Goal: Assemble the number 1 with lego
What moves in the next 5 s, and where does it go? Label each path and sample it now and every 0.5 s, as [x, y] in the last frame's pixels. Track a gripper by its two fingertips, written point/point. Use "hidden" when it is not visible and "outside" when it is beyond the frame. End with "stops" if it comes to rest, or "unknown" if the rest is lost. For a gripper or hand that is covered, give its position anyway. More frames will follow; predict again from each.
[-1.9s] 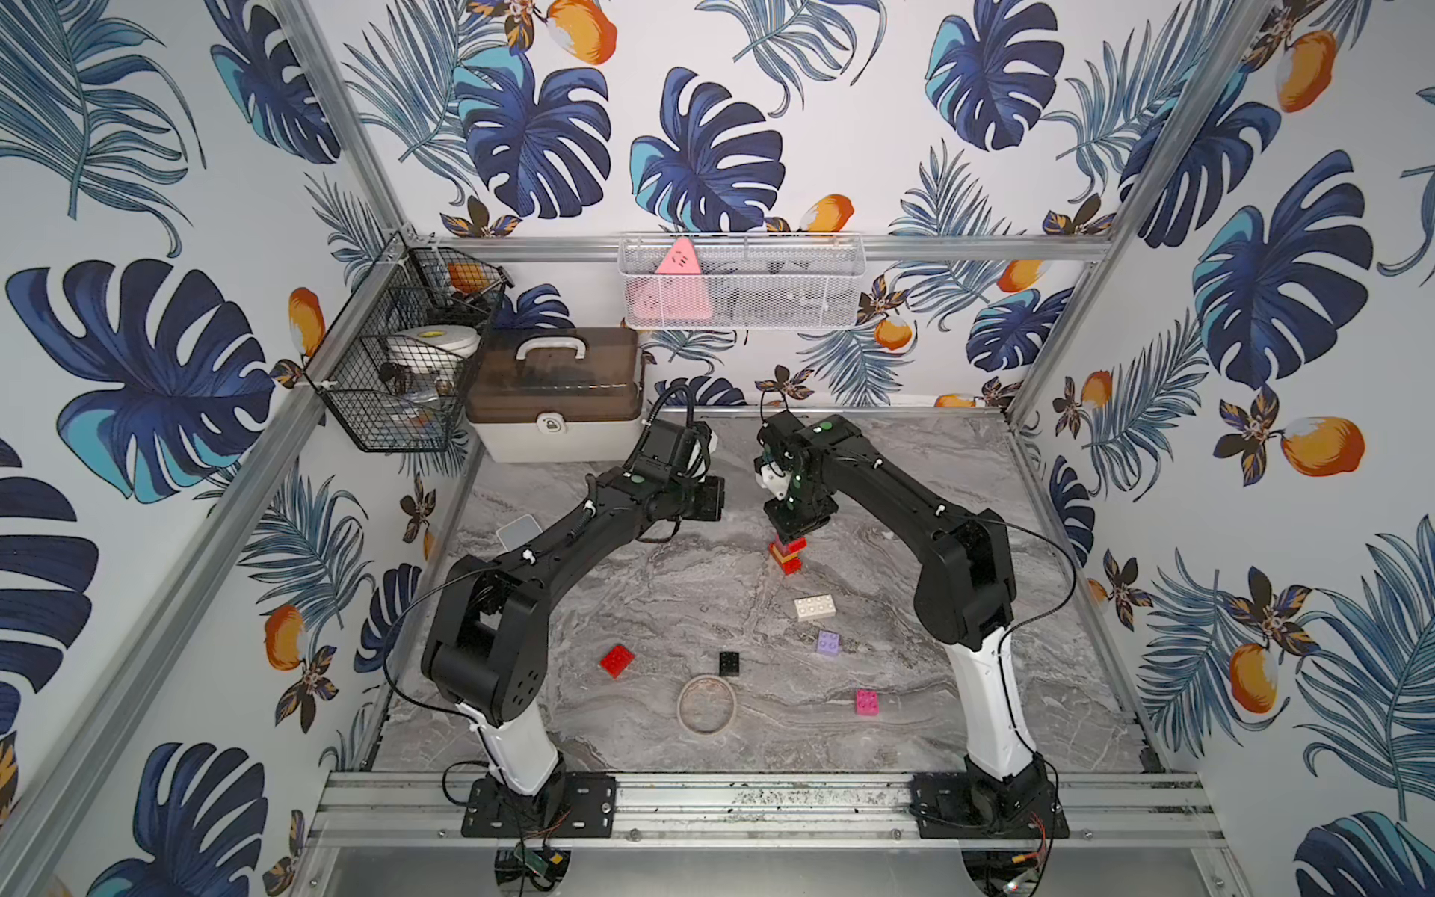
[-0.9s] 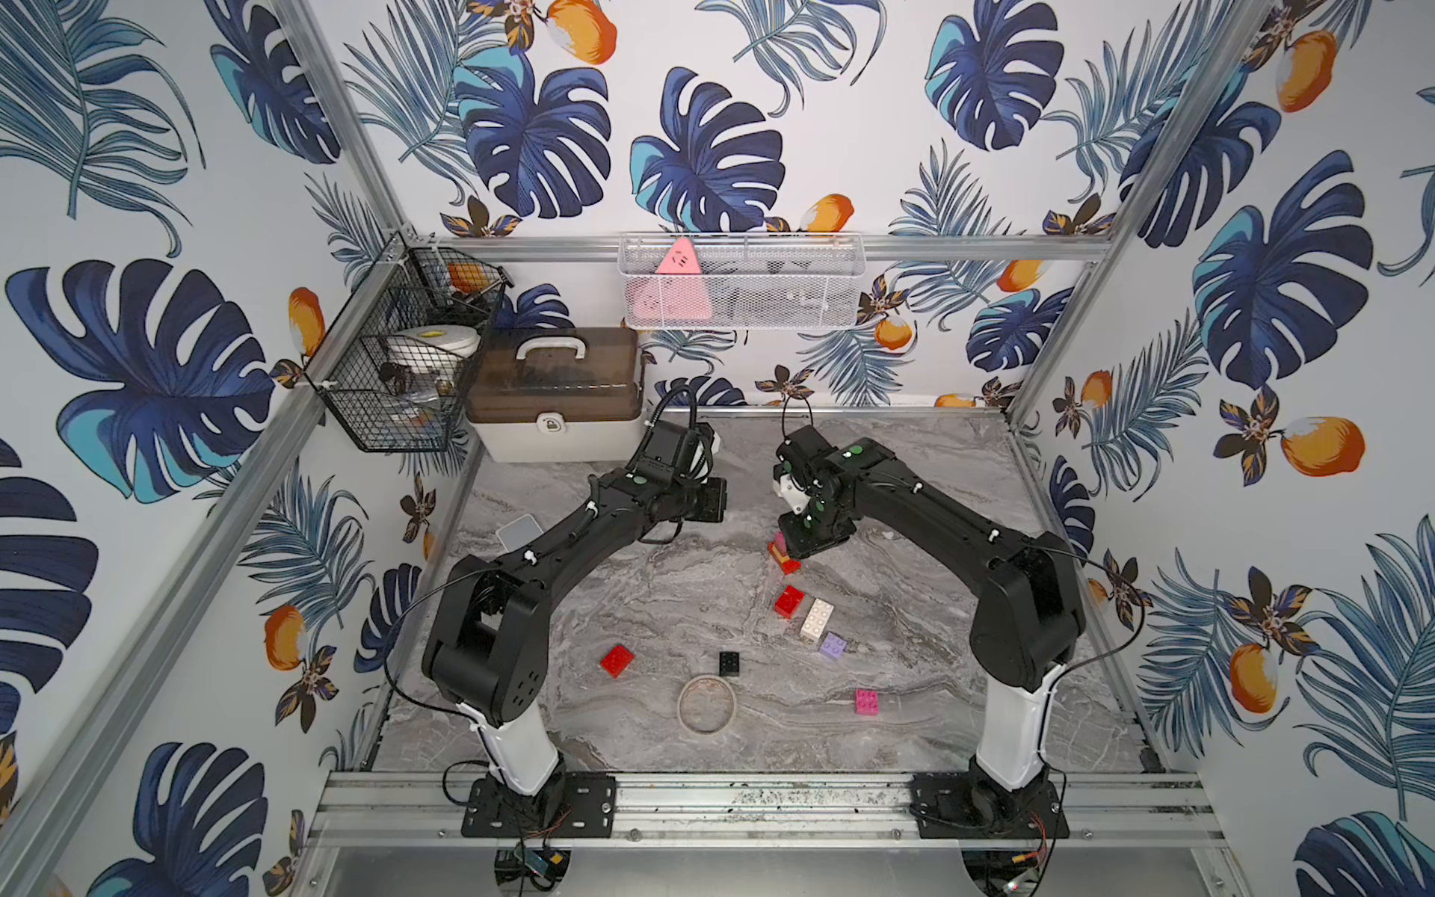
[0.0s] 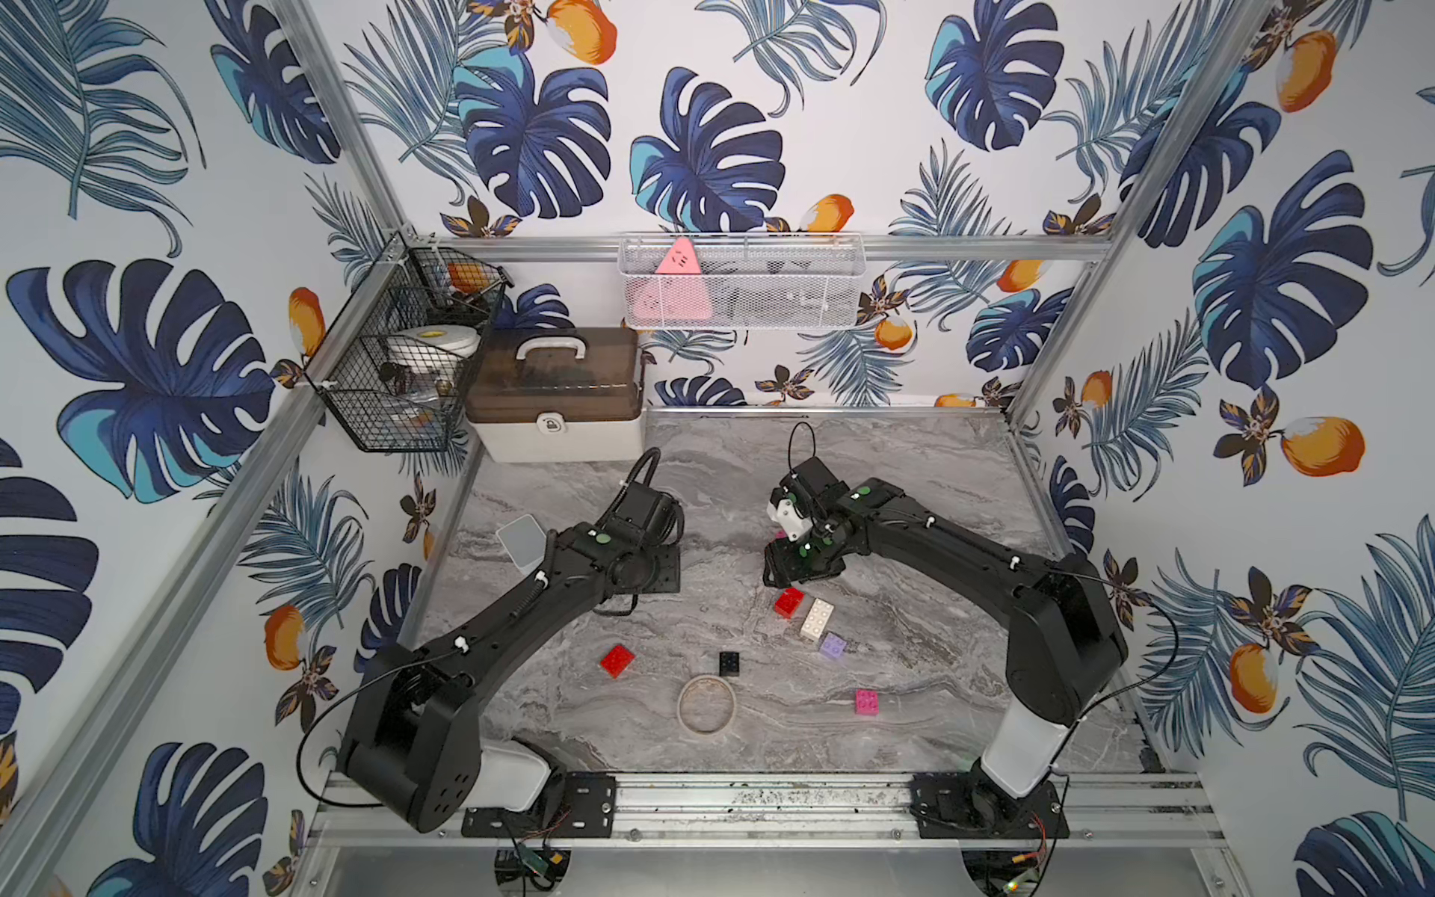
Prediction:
red square lego brick: [617, 659] [617, 659] [632, 655] [667, 648] [691, 642] [691, 641] [694, 633] [708, 592] [722, 552] hidden hidden
robot's left gripper: [642, 574]/[675, 573] [591, 656]/[633, 643] [602, 667]/[639, 654] [655, 644]/[685, 634] [662, 603]/[696, 591] [604, 608]/[639, 591] [607, 615]/[641, 598] [606, 613]/[640, 597] [617, 580]/[649, 566] [682, 507]/[713, 500] [681, 510]/[711, 507]
robot's right gripper: [765, 582]/[796, 576] [753, 590]/[787, 584] [751, 588]/[784, 582] [753, 585]/[786, 579] [746, 614]/[769, 600] [695, 658]/[707, 633] [682, 651]/[694, 623] [686, 651]/[693, 635] [719, 561]/[732, 549] [780, 525]/[795, 518] [790, 540]/[805, 533]

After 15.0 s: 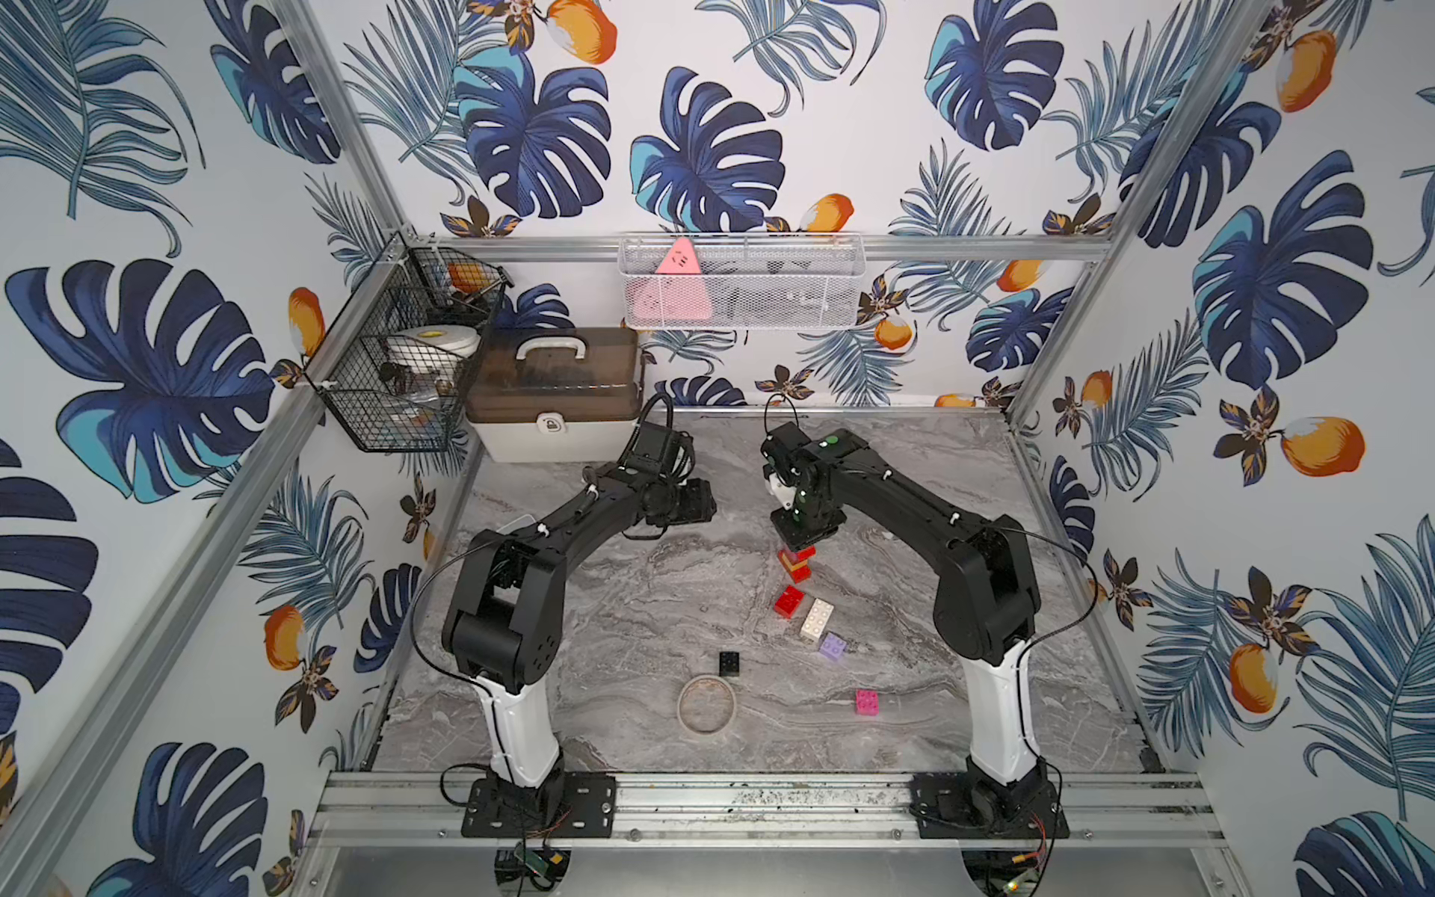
red square lego brick: [803, 552] [800, 550] [798, 549] [795, 552] [789, 552] hidden [711, 554] [688, 554] [675, 554] [679, 551] [689, 544]
red, orange and pink lego stack: [794, 561] [794, 561] [794, 561] [793, 561] [789, 563] [760, 570] stops
robot's left gripper: [689, 511]/[716, 508] [689, 512]/[716, 508] [689, 512]/[715, 508] [689, 512]/[715, 509] [688, 512]/[715, 509] [686, 509]/[714, 505] [677, 511]/[706, 506] [668, 533]/[699, 527] [654, 545]/[688, 543] [667, 551]/[689, 550] [678, 552]/[690, 551]
robot's right gripper: [793, 550]/[808, 543] [792, 555]/[807, 547] [789, 552]/[805, 545] [783, 554]/[799, 548] [780, 547]/[795, 541] [750, 562]/[761, 551] [734, 571]/[756, 545] [756, 554]/[782, 542] stops

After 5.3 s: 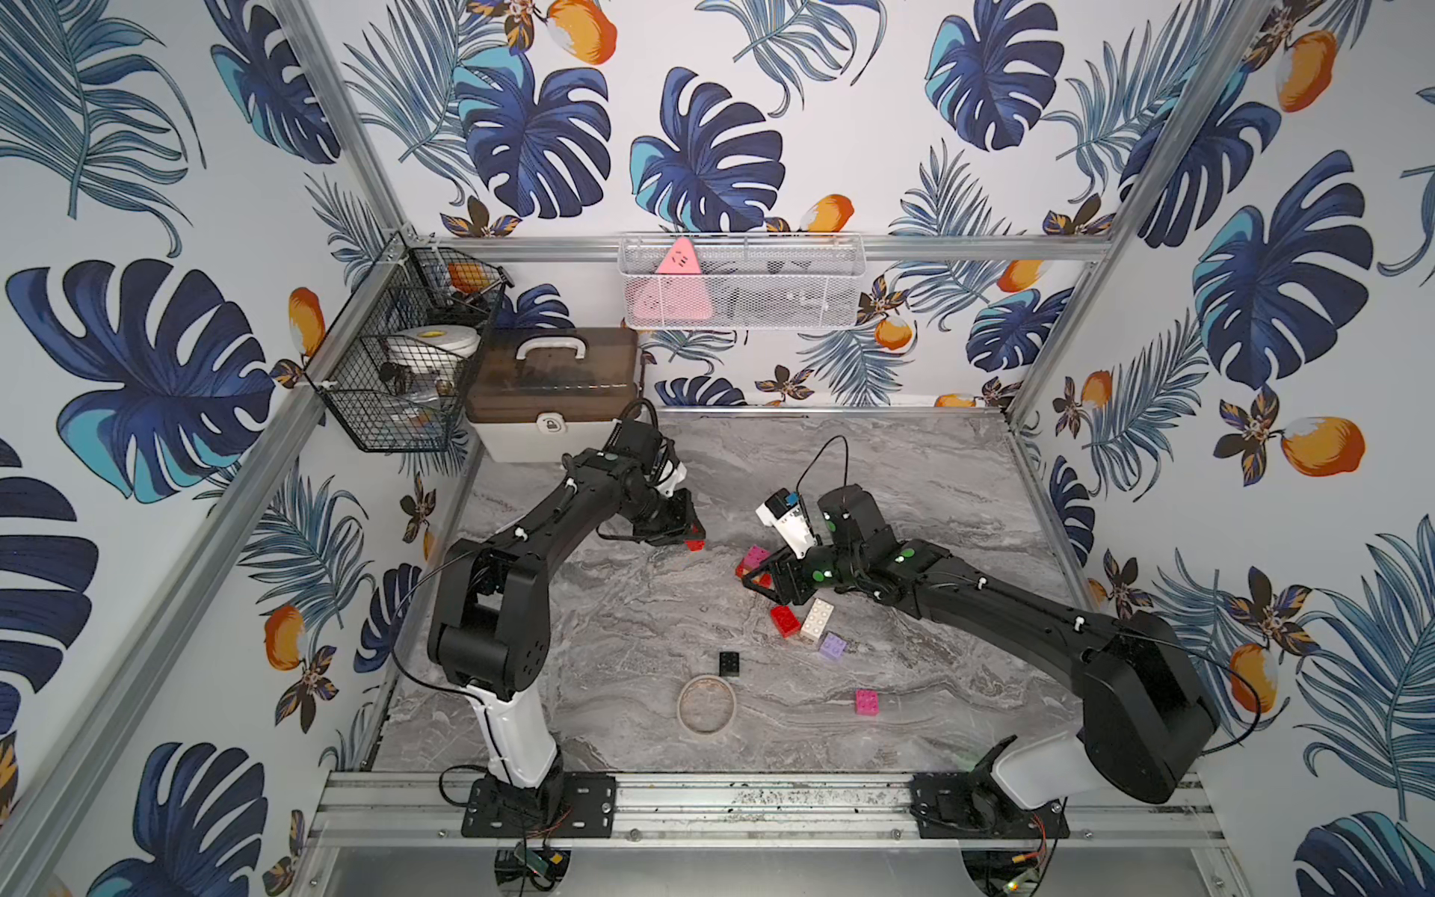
red square lego brick: [695, 540] [699, 558] [704, 581] hidden hidden hidden [688, 579] [689, 577] [690, 574] [691, 572] hidden
robot's left gripper: [692, 538]/[703, 535] [696, 578]/[705, 570] [703, 580]/[711, 573] [680, 580]/[703, 569] [635, 581]/[662, 576] [614, 575]/[639, 572] [613, 576]/[638, 572] [613, 577]/[638, 573] [651, 577]/[687, 582] [664, 589]/[698, 598] [685, 563]/[705, 574]
robot's right gripper: [744, 581]/[762, 567] [738, 556]/[759, 528] [742, 560]/[766, 538] [743, 559]/[768, 538] [705, 578]/[728, 567] [718, 579]/[719, 579] [717, 577]/[718, 576] [676, 572]/[687, 568] [706, 547]/[738, 527] [768, 500]/[802, 491] [791, 506]/[822, 501]

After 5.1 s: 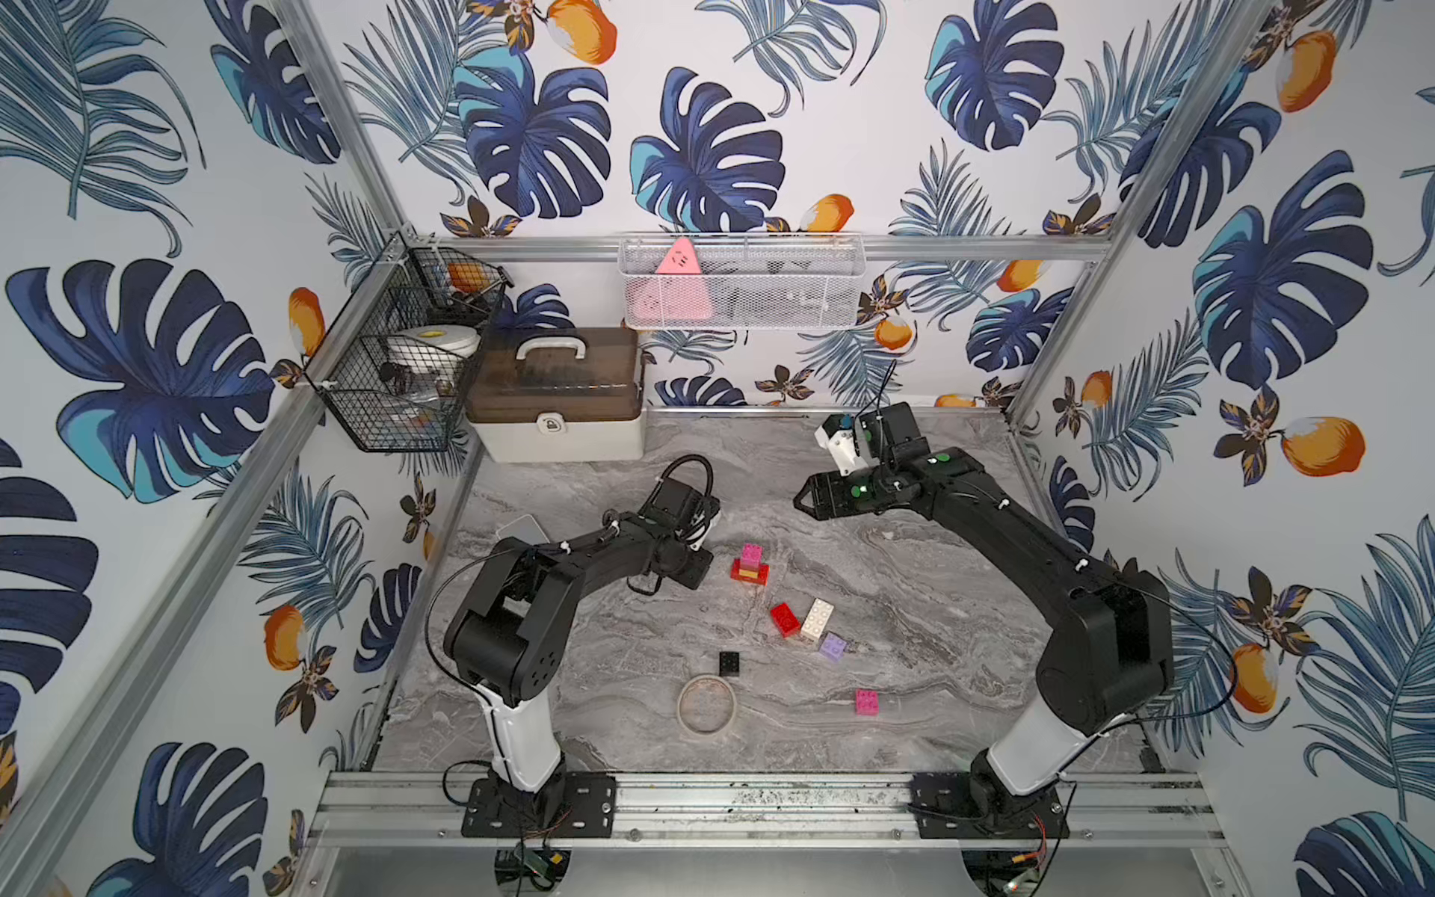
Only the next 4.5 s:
robot's left gripper: [689, 564]/[705, 573] [698, 580]/[708, 593] [699, 544]/[722, 573] [629, 533]/[663, 532] [618, 546]/[653, 542] stops
robot's right gripper: [796, 503]/[827, 498] [804, 493]/[834, 490] [779, 521]/[809, 511] [696, 612]/[707, 580] [692, 623]/[695, 596] [692, 612]/[696, 581] stops

